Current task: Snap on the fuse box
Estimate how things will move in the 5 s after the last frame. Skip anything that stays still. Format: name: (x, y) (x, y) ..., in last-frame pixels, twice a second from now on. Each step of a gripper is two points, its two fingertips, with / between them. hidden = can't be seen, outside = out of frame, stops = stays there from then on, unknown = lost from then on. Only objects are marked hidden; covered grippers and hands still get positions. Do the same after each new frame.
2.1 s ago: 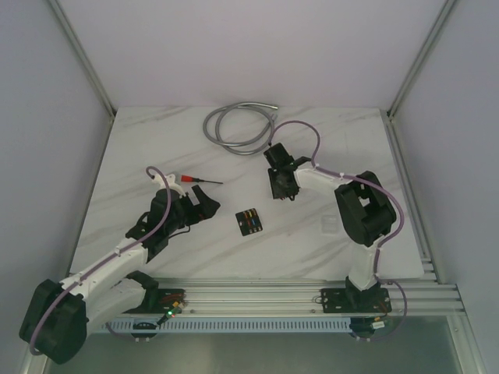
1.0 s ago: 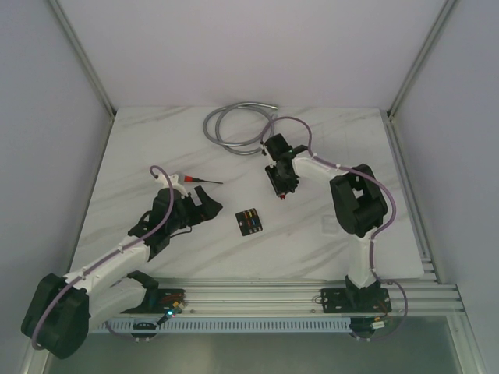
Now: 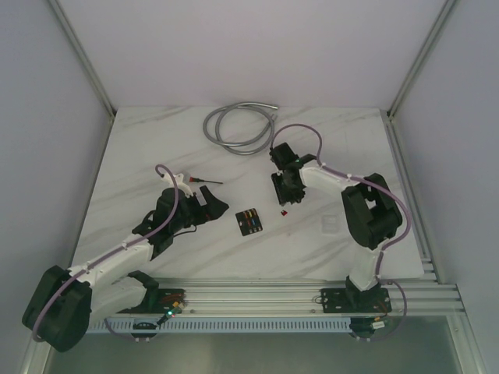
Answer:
robot's right gripper: (282, 204)/(291, 202) (280, 214)/(290, 209) (279, 217)/(286, 212) (280, 216)/(287, 212) (280, 214)/(286, 211) (282, 216)/(287, 215) (279, 218)/(287, 216) (280, 213)/(291, 212) (281, 218)/(291, 217) stops

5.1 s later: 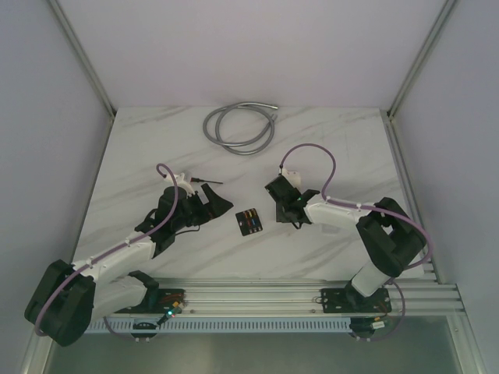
robot's left gripper: (215, 211)/(232, 204) (215, 211)/(232, 204) (215, 212)/(232, 204) (219, 211)/(235, 204) (226, 202)/(241, 195) (219, 207)/(236, 199) (216, 208)/(233, 200) (216, 209)/(233, 200) (216, 209)/(233, 201) (217, 210)/(233, 202) (232, 210)/(245, 206)
robot's right gripper: (282, 217)/(289, 216) (282, 217)/(289, 217) (281, 216)/(287, 216) (279, 216)/(283, 215) (269, 211)/(276, 209) (266, 218)/(279, 216) (263, 222)/(274, 220) (262, 221)/(270, 220) (263, 221)/(270, 220) (265, 221)/(270, 220) (259, 205)/(265, 205)

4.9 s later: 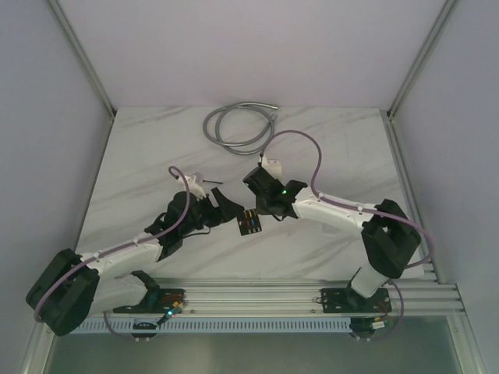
small red fuse: hidden hidden hidden hidden hidden (248, 193) (259, 203) (258, 205) (258, 205) (259, 205) hidden
robot's left gripper: (229, 211)/(243, 207) (242, 206)/(250, 205) (244, 200)/(250, 200) (245, 199)/(245, 199) (244, 198)/(244, 198) (250, 193)/(250, 193) (257, 203)/(257, 203) (258, 204)/(258, 204) (258, 201)/(258, 203) (223, 206)/(238, 204) (212, 216)/(232, 209)
robot's right gripper: (260, 208)/(266, 207) (251, 189)/(256, 190) (247, 192)/(252, 193) (245, 196)/(250, 197) (247, 193)/(257, 194) (261, 190)/(266, 183) (260, 202)/(261, 194) (260, 205)/(260, 201) (260, 203)/(260, 202) (261, 202)/(262, 202) (262, 217)/(264, 216)

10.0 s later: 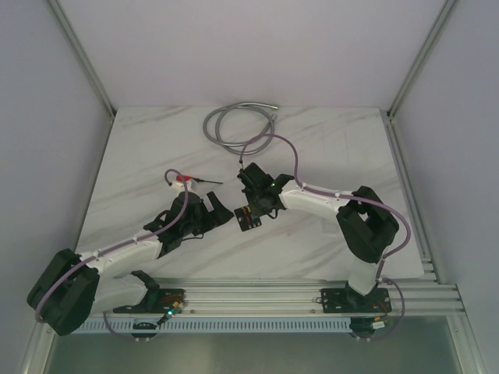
clear plastic cover: (330, 224) (330, 224) (330, 224) (328, 224) (310, 221) (263, 212) (256, 217) stops
robot's left gripper: (213, 222)/(232, 214) (213, 220)/(231, 211) (212, 219)/(230, 210) (212, 219)/(230, 210) (209, 219)/(227, 210) (202, 222)/(219, 211) (202, 221)/(219, 211) (202, 221)/(219, 211) (204, 222)/(220, 212) (224, 210)/(238, 204) (235, 212)/(248, 208)
robot's right gripper: (258, 214)/(258, 214) (265, 211)/(278, 206) (312, 218)/(339, 220) (321, 220)/(340, 223) (306, 215)/(320, 216) (257, 212)/(271, 208) (252, 217)/(266, 212) (249, 216)/(263, 212) (246, 218)/(266, 211) (257, 209)/(271, 206) (253, 209)/(265, 207)

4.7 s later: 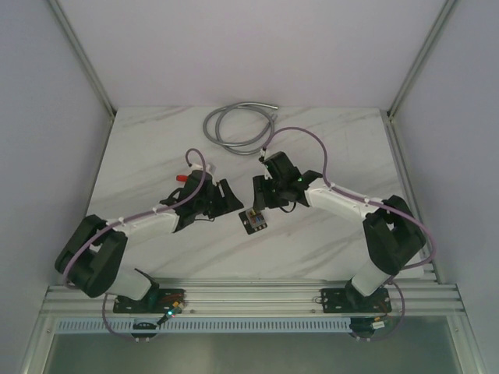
black fuse box: (253, 221) (253, 221) (254, 221) (255, 222) (255, 222) (254, 221) (253, 226) (252, 230) (251, 231) stops
small red fuse: (253, 220) (253, 220) (253, 220) (255, 221) (255, 221) (254, 221) (253, 225) (252, 229) (251, 230) stops
clear plastic cover: (253, 219) (254, 219) (255, 220) (256, 221) (256, 220) (256, 220) (255, 224) (254, 228) stops
robot's left gripper: (229, 210)/(243, 205) (238, 214)/(248, 211) (244, 213)/(250, 211) (245, 215)/(252, 213) (248, 214)/(252, 213) (249, 214)/(251, 213) (243, 223)/(247, 222) (243, 219)/(250, 216) (245, 220)/(248, 219) (240, 222)/(244, 220) (209, 189)/(229, 180)
robot's right gripper: (254, 208)/(268, 205) (254, 211)/(264, 209) (252, 211)/(261, 209) (254, 209)/(264, 207) (260, 221)/(265, 220) (260, 222)/(265, 221) (260, 219)/(271, 217) (253, 224)/(266, 223) (251, 231)/(262, 230) (250, 228)/(261, 226) (307, 184)/(332, 186)

